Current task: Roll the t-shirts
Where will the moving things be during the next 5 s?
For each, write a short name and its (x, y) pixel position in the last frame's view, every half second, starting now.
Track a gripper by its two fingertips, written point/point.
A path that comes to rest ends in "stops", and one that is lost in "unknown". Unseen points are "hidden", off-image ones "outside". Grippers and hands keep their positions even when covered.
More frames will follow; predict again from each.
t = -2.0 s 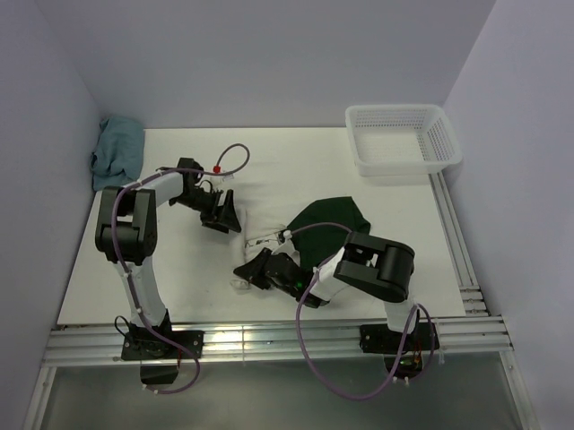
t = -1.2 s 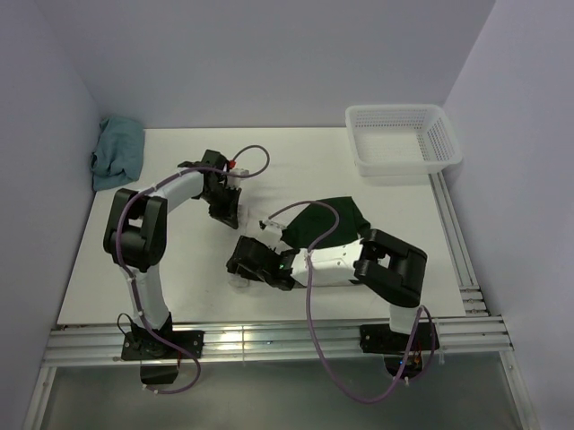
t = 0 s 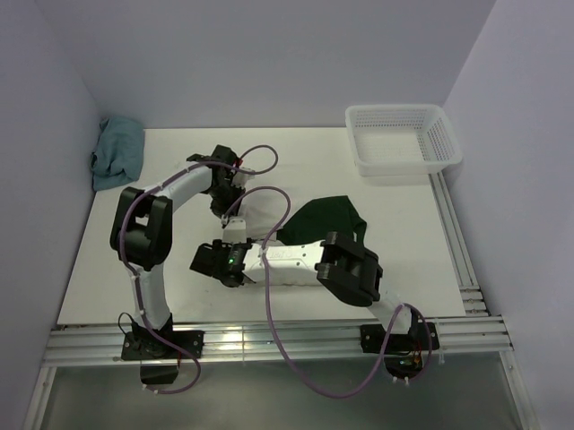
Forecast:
robot's left gripper: (233, 225)/(235, 225) (231, 212)/(247, 216) (220, 209)/(235, 211) (228, 224)/(238, 224) (233, 224)/(233, 224) (234, 224)/(234, 224) (235, 224)/(235, 224) (233, 220)/(240, 223) (235, 212)/(252, 218) (225, 205)/(239, 206) (233, 226)/(245, 226)
robot's right gripper: (226, 264)/(244, 263) (236, 268)/(241, 268) (235, 266)/(239, 267) (231, 265)/(234, 267) (229, 263)/(242, 268) (228, 255)/(241, 257) (227, 259)/(239, 259) (227, 269)/(245, 268) (237, 269)/(242, 269) (239, 268)/(243, 269) (234, 266)/(237, 267)

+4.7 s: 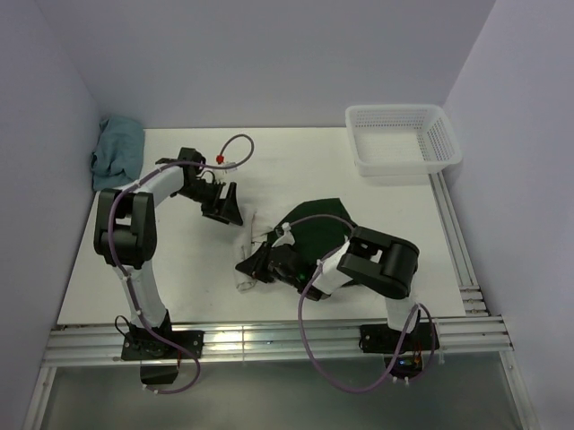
robot's left gripper: (230, 222)/(242, 222) (237, 226)/(241, 226) (239, 226)/(239, 226) (236, 224)/(236, 224) (237, 224)/(237, 224) (238, 224)/(238, 224) (235, 222)/(243, 225) (234, 198)/(251, 202) (227, 213)/(241, 215) (232, 222)/(245, 223) (239, 223)/(241, 223)
robot's right gripper: (237, 267)/(240, 268) (236, 266)/(238, 268) (229, 267)/(245, 270) (233, 260)/(249, 260) (226, 253)/(238, 253) (227, 260)/(239, 258) (230, 265)/(244, 264) (239, 267)/(246, 267) (242, 266)/(246, 267) (238, 265)/(241, 267) (237, 264)/(241, 265)

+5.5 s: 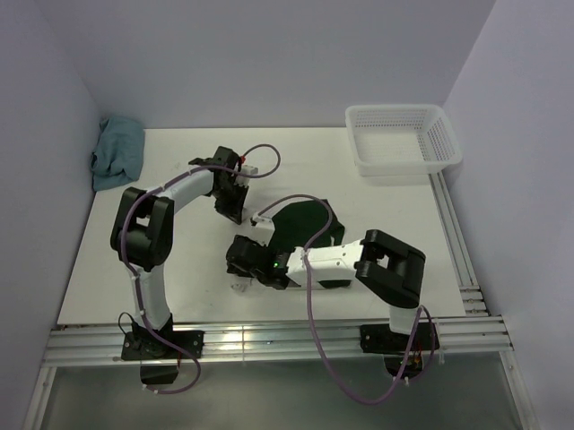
robot's left gripper: (238, 222)/(239, 222) (239, 220)/(240, 220) (242, 221)/(243, 221) (239, 212)/(256, 219) (228, 219)/(242, 221) stops
robot's right gripper: (229, 262)/(243, 263) (227, 259)/(243, 258) (238, 265)/(248, 265) (246, 267)/(251, 268) (241, 262)/(244, 264) (237, 258)/(246, 264) (232, 258)/(250, 262) (229, 256)/(248, 257) (232, 258)/(250, 258) (226, 255)/(245, 255) (229, 261)/(246, 260)

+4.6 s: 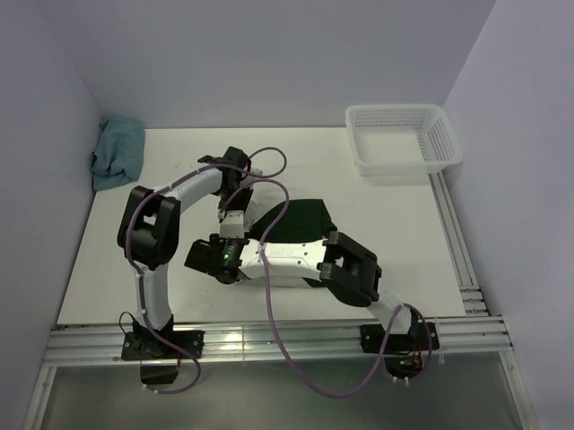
robot's left gripper: (240, 224)/(242, 225) (239, 223)/(244, 225) (240, 207)/(257, 213) (233, 215)/(247, 218) (243, 224)/(251, 225) (243, 225)/(243, 225) (242, 224)/(242, 224) (242, 224)/(242, 224) (242, 224)/(244, 225) (238, 217)/(252, 221) (227, 197)/(242, 200)
robot's right gripper: (226, 257)/(245, 256) (230, 262)/(246, 261) (243, 263)/(248, 264) (244, 262)/(247, 263) (244, 263)/(247, 265) (232, 260)/(244, 266) (226, 264)/(244, 266) (228, 257)/(243, 257) (231, 261)/(246, 261) (239, 264)/(245, 263) (238, 263)/(243, 264)

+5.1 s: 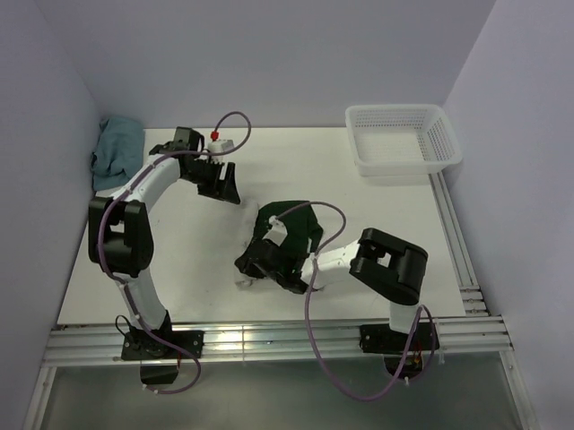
white and dark green t-shirt: (280, 245) (275, 246) (274, 246) (272, 246) (271, 245) (271, 245) (272, 246) (273, 246) (273, 247) (271, 248) (269, 250)
robot's left gripper: (226, 200)/(240, 202) (233, 222)/(245, 223) (240, 224)/(240, 224) (237, 224)/(237, 224) (239, 224)/(239, 224) (240, 224)/(240, 224) (239, 224)/(242, 225) (238, 214)/(254, 219) (226, 203)/(240, 205) (234, 225)/(245, 226) (242, 228)/(242, 228)
robot's right gripper: (237, 263)/(242, 264) (235, 265)/(238, 267) (233, 264)/(240, 267) (225, 258)/(241, 260) (227, 255)/(243, 255) (225, 253)/(241, 252) (229, 260)/(243, 259) (236, 262)/(244, 262) stops

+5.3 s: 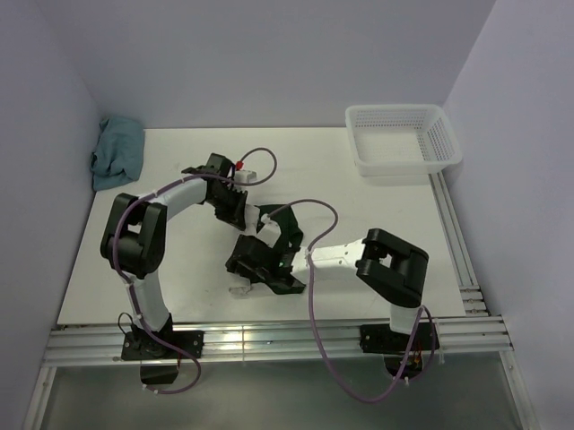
robot's left gripper: (242, 228)/(243, 228) (243, 228)/(244, 228) (244, 227)/(245, 228) (244, 227)/(247, 228) (242, 218)/(257, 224) (234, 207)/(249, 210) (240, 227)/(252, 230) (246, 226)/(246, 226) stops
robot's right gripper: (228, 264)/(244, 268) (237, 265)/(257, 267) (227, 255)/(246, 255) (231, 261)/(249, 261) (238, 267)/(251, 267) (246, 267)/(254, 270) (242, 264)/(246, 268) (236, 261)/(242, 264) (234, 267)/(253, 271) (239, 264)/(260, 266) (231, 254)/(249, 254)

